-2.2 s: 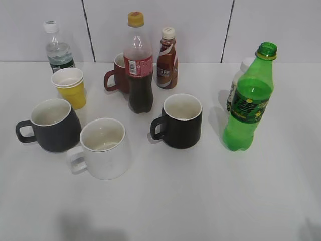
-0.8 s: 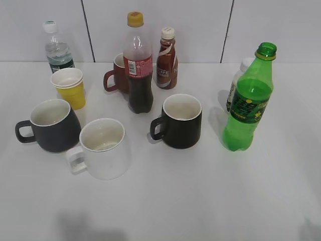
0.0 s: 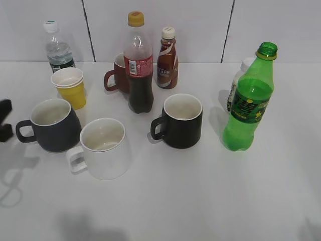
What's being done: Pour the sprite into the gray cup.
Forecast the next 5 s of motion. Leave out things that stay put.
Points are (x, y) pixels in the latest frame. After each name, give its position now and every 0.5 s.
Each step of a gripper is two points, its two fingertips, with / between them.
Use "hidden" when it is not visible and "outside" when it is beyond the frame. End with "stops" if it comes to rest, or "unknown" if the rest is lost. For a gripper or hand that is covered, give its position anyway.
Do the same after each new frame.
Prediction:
gray mug: (53, 126) (53, 125) (54, 124) (57, 124) (61, 124) (53, 105) (42, 80) (41, 76) (43, 81) (77, 97) (118, 114)
green Sprite bottle: (249, 100) (249, 100) (249, 100) (249, 100) (249, 100) (249, 100) (249, 100) (250, 100) (250, 100) (244, 84) (233, 64)
robot's left gripper: outside/(8, 105) (7, 135)/(19, 136) (18, 127)/(29, 128) (25, 125)/(35, 126) (35, 121)/(37, 121) (30, 99)/(32, 100) (9, 64)/(12, 64) (9, 60)/(12, 61) (13, 65)/(16, 66) (32, 76)/(34, 77) (95, 85)/(98, 87)
robot's right gripper: outside outside outside outside outside outside (319, 81)/outside (261, 116)/(295, 107) (237, 105)/(268, 101) (232, 106)/(250, 101) (210, 79)/(225, 59)

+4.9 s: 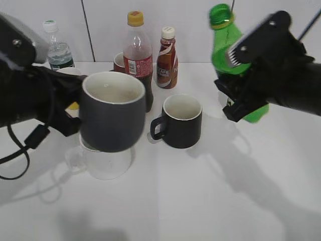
gray mug: (111, 111) (140, 123) (150, 126) (153, 118) (154, 117) (154, 117) (143, 115) (98, 105) (53, 95) (42, 110) (45, 120)
green Sprite bottle: (238, 67) (217, 52) (217, 44) (217, 38) (215, 37) (214, 32) (219, 33) (244, 51) (269, 69) (276, 74) (276, 73)
robot's left gripper: (85, 85)/(87, 86) (117, 92)/(119, 94) (125, 92)/(128, 94) (128, 86)/(131, 88) (128, 84)/(131, 86) (128, 84)/(131, 86) (128, 84)/(131, 86) (91, 49)/(93, 50) (3, 76)/(6, 76) (15, 108)/(17, 108) (16, 115)/(18, 115)
robot's right gripper: (221, 82)/(237, 67) (208, 64)/(216, 39) (211, 51)/(218, 25) (214, 43)/(218, 16) (212, 37)/(215, 9) (211, 34)/(213, 6) (208, 39)/(213, 11) (221, 35)/(242, 21) (256, 84)/(277, 80) (251, 80)/(271, 76) (251, 79)/(271, 76)

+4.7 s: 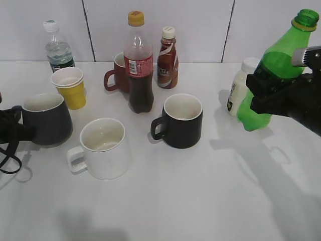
gray mug: (44, 119) (46, 120) (48, 126) stops
green Sprite bottle: (276, 73) (276, 73) (276, 73) (279, 80) (281, 87) (279, 97) (276, 106) (273, 107) stops
robot's left gripper: (16, 114)/(18, 114) (14, 118)/(17, 118) (16, 122)/(20, 123) (11, 126)/(20, 127) outside/(6, 108) outside outside outside outside outside outside
robot's right gripper: (251, 80)/(271, 76) (251, 79)/(271, 76) (251, 79)/(271, 76) (251, 79)/(271, 76) (259, 91)/(279, 89) (257, 106)/(277, 104) (256, 109)/(276, 106) (255, 92)/(285, 87) outside outside outside

